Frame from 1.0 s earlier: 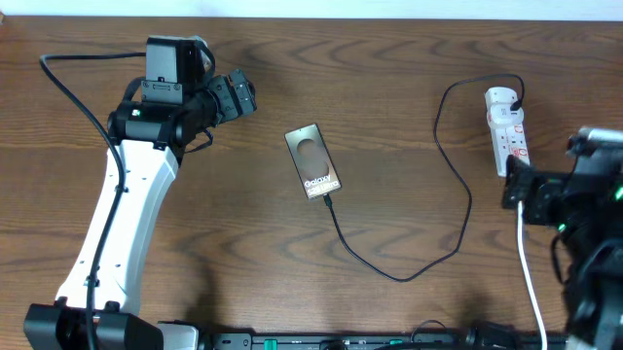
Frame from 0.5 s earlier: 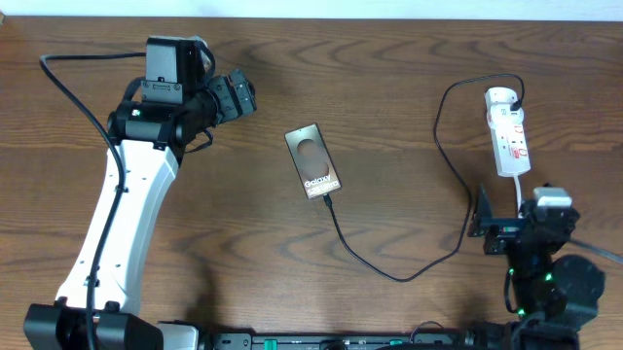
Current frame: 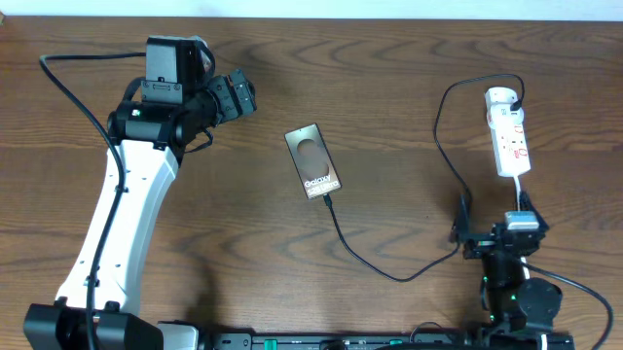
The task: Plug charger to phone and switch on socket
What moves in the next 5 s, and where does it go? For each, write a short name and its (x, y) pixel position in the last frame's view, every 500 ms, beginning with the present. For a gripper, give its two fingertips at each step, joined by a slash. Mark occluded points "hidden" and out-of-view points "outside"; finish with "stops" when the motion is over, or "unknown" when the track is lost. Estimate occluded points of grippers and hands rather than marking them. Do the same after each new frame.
robot's left gripper: (205, 104)/(250, 89) (205, 104)/(250, 89) (205, 104)/(250, 89) (205, 104)/(250, 89) (198, 108)/(244, 93) (159, 102)/(214, 99) (148, 150)/(204, 151) (153, 179)/(209, 184) (149, 194)/(205, 195) (149, 199)/(203, 199) (149, 199)/(203, 199)

